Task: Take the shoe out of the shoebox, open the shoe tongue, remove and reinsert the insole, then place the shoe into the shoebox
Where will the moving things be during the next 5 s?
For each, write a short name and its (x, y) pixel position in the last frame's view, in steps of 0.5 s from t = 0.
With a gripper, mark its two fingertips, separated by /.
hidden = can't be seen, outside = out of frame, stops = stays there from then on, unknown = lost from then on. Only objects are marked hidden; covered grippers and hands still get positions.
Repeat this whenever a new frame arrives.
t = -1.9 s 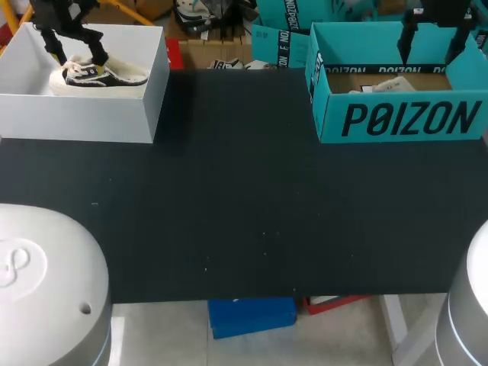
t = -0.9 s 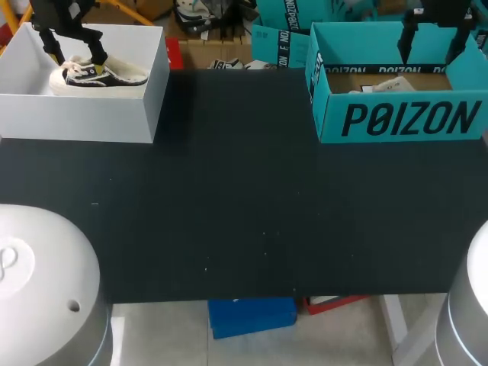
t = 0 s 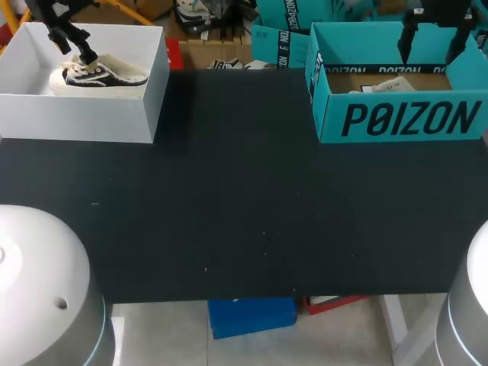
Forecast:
black and white canvas sneaker: (99, 79) (99, 79) (99, 79) (99, 79) (99, 79) (99, 79) (99, 79) (99, 79) (99, 79) (97, 70) (95, 57)
robot's left gripper: (70, 51)/(93, 67) (72, 36)/(79, 59) (79, 37)/(73, 60) (85, 43)/(78, 64) (104, 54)/(95, 74) (109, 65)/(100, 84) (107, 70)/(101, 90) (110, 76)/(105, 91) (109, 83)/(109, 84) (108, 76)/(108, 76) (105, 53)/(105, 54)

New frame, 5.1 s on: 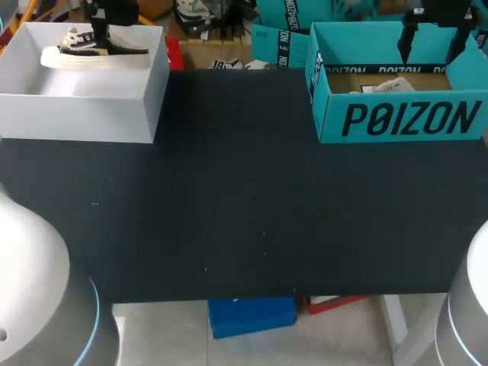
black and white canvas sneaker: (95, 52) (101, 28) (126, 26) (170, 77) (201, 119) (215, 147) (223, 166) (227, 177) stops
robot's left gripper: (105, 49)/(105, 49) (113, 24)/(113, 24) (138, 21)/(138, 22) (182, 74)/(182, 74) (218, 111)/(218, 112) (231, 143)/(231, 144) (239, 162)/(239, 162) (246, 178)/(246, 178) (248, 186)/(248, 188) (250, 153)/(250, 179) (226, 124)/(229, 158)

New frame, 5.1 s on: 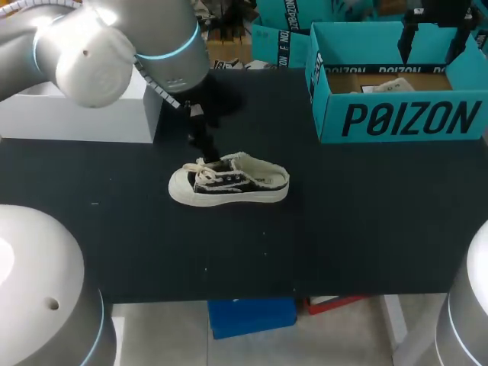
robot's left gripper: (219, 124)/(222, 157) (196, 133)/(197, 166) (193, 129)/(193, 161) (190, 132)/(183, 165) stops
robot's right gripper: (405, 60)/(443, 59) (405, 60)/(443, 59) (405, 60)/(443, 59) (405, 60)/(443, 59) (405, 60)/(443, 59) (405, 60)/(443, 59) (384, 62)/(420, 55) (360, 105)/(386, 84) (358, 137)/(367, 107) (363, 136)/(364, 106) (347, 154)/(343, 120)

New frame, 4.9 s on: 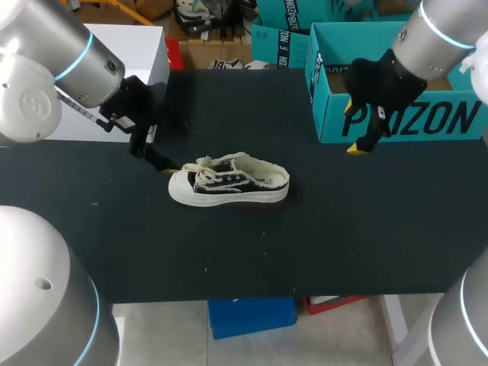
robot's right gripper: (351, 150)/(347, 117) (326, 169)/(321, 134) (306, 184)/(299, 150) (295, 187)/(287, 154) (296, 191)/(289, 159) (297, 197)/(291, 164) (292, 196)/(287, 164) (282, 198)/(276, 168) (274, 201)/(269, 171) (270, 200)/(265, 171) (266, 199)/(261, 173)

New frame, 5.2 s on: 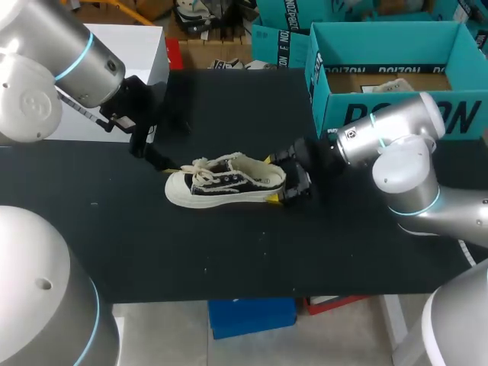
robot's left gripper: (190, 132)/(183, 165) (220, 129)/(202, 164) (231, 131)/(198, 159) (242, 133)/(207, 153) (253, 142)/(216, 156) (250, 128)/(220, 150) (217, 122)/(200, 150) (203, 119)/(203, 148) (204, 132)/(213, 158) (204, 137)/(229, 150) (211, 142)/(238, 151)

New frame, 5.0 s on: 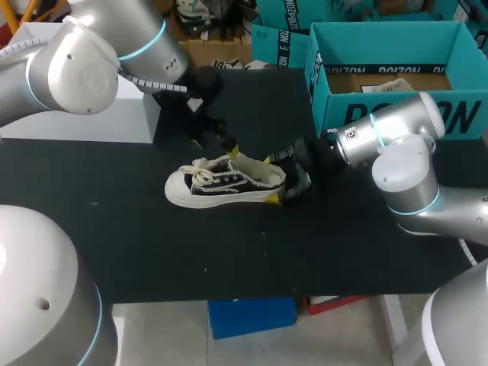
robot's left gripper: (211, 142)/(238, 151) (214, 139)/(239, 149) (207, 156)/(241, 154) (198, 158)/(236, 152) (203, 152)/(242, 149) (215, 156)/(253, 157) (214, 160)/(252, 163) (215, 164)/(251, 168) (225, 168)/(244, 170) (234, 167)/(235, 167) (235, 160)/(235, 161)

